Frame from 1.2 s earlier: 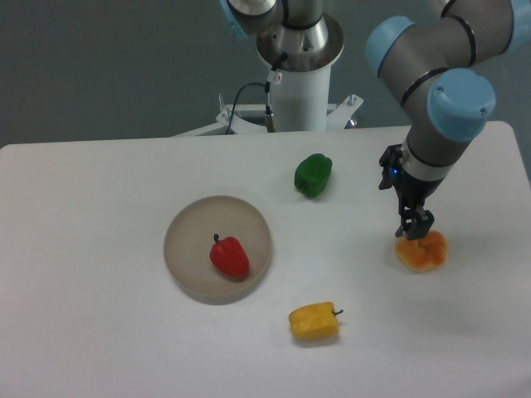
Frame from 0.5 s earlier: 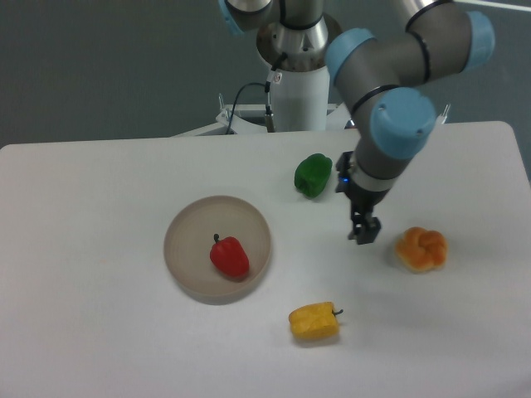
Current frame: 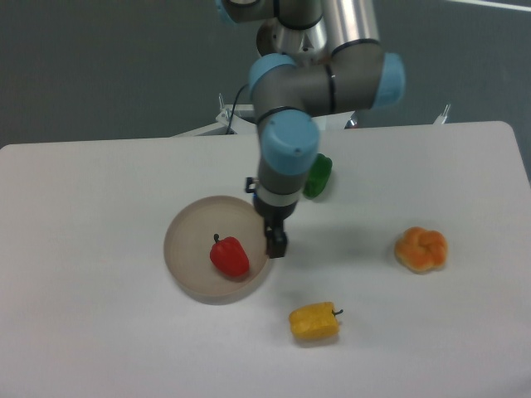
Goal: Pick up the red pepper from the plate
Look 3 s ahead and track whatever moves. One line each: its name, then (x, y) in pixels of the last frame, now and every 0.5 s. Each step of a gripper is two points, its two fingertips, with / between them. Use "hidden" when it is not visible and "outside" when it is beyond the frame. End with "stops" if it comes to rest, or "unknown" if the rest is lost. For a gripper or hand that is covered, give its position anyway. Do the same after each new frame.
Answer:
red pepper: (230, 257) (230, 258) (230, 259) (230, 260) (265, 246) (316, 230) (378, 221)
robot gripper: (276, 256)/(274, 248) (256, 263)/(261, 250) (235, 271)/(249, 251) (214, 278)/(236, 253) (257, 263)/(270, 238) (317, 249)/(315, 223) (387, 242)/(370, 217)

